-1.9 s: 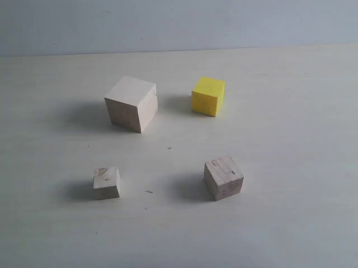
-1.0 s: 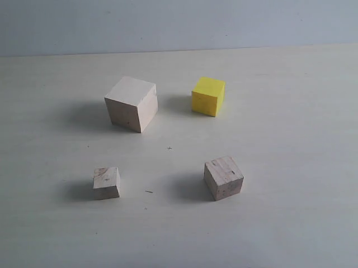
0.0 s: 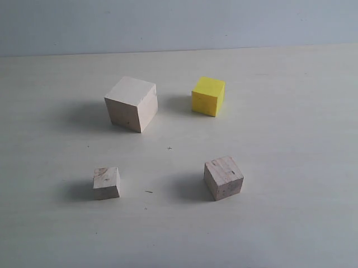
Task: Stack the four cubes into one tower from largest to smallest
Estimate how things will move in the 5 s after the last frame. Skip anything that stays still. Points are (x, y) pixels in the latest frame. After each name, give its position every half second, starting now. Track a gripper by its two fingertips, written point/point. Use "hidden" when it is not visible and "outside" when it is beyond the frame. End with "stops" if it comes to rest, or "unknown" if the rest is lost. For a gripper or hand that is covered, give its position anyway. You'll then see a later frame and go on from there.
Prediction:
robot's left gripper: outside outside (5, 30)/(5, 30) (45, 17)/(45, 17) (64, 37)/(65, 36) (92, 70)/(100, 65) (123, 42)/(124, 42) (127, 62)/(128, 61) (127, 57)/(127, 57) (126, 69)/(126, 69) (134, 82)/(134, 82)

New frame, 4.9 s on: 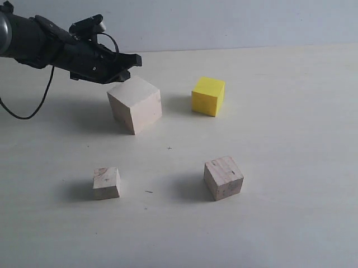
large wooden cube: (135, 104) (148, 115) (161, 125) (161, 125) (161, 125) (161, 125) (162, 128) (165, 132) stops
robot's left gripper: (131, 79)/(131, 79) (154, 105)/(154, 105) (154, 96)/(155, 96) (168, 82)/(168, 82) (165, 92)/(165, 92) (161, 94)/(161, 94) (165, 101)/(165, 101) (172, 102)/(172, 102) (174, 102)/(174, 102) (166, 58)/(166, 58) (126, 53)/(126, 53)

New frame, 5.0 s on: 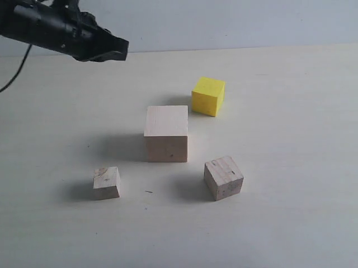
robot's left gripper: (126, 53)/(126, 53) outside outside outside outside outside outside outside outside outside outside
robot's right gripper: outside outside outside outside outside outside outside outside (278, 45)/(278, 45) (279, 21)/(279, 21) (277, 5)/(278, 5)

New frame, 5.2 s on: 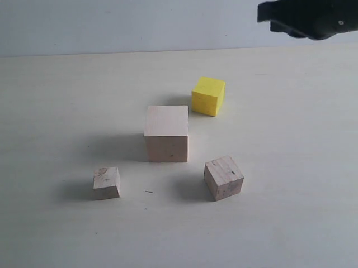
yellow cube: (208, 97) (208, 97) (208, 97) (208, 97) (211, 86) (215, 69) (196, 72) (161, 88) (164, 92) (165, 102) (165, 101)
robot's right gripper: (273, 24)/(273, 24) (225, 46)/(234, 41) (209, 78)/(235, 58) (208, 78)/(226, 52) (206, 98)/(223, 72) (212, 98)/(223, 79) (188, 84)/(189, 59) (157, 102)/(157, 72) (162, 104)/(164, 74) (164, 112)/(165, 84) (164, 112)/(165, 83)

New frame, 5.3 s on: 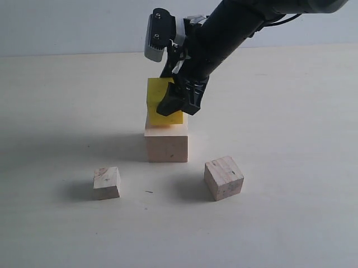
yellow cube: (165, 101) (166, 104) (165, 104) (165, 103) (167, 106) stops
robot's left gripper: outside outside outside outside outside outside outside outside outside (1, 87)/(1, 87) (2, 84)/(2, 84)
robot's right gripper: (164, 112)/(165, 83) (164, 114)/(166, 86) (164, 118)/(166, 90) (163, 114)/(166, 86) (167, 116)/(169, 89) (166, 117)/(168, 87) (162, 102)/(166, 71) (175, 32)/(177, 29) outside (288, 118)/(289, 118) (252, 156)/(252, 156)

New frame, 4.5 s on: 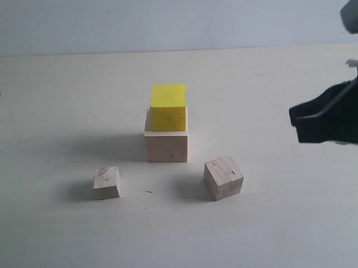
medium wooden cube: (224, 178) (224, 178) (224, 178) (224, 178) (224, 178) (224, 178) (224, 178) (226, 178) (226, 178) (228, 177) (250, 140)
robot's left gripper: (1, 88)/(1, 88) (2, 84)/(2, 84) (2, 81)/(3, 81) (3, 80)/(3, 80) (3, 80)/(3, 80) (3, 81)/(4, 81) (5, 84)/(5, 84) stops
robot's right gripper: (287, 125)/(287, 125) (251, 155)/(251, 155) (234, 144)/(234, 143) (225, 159)/(252, 148) (205, 167)/(240, 154) (202, 164)/(236, 151) (204, 174)/(237, 163) (213, 175)/(244, 164) (213, 175)/(244, 164) (217, 185)/(245, 175) (233, 163)/(260, 148)

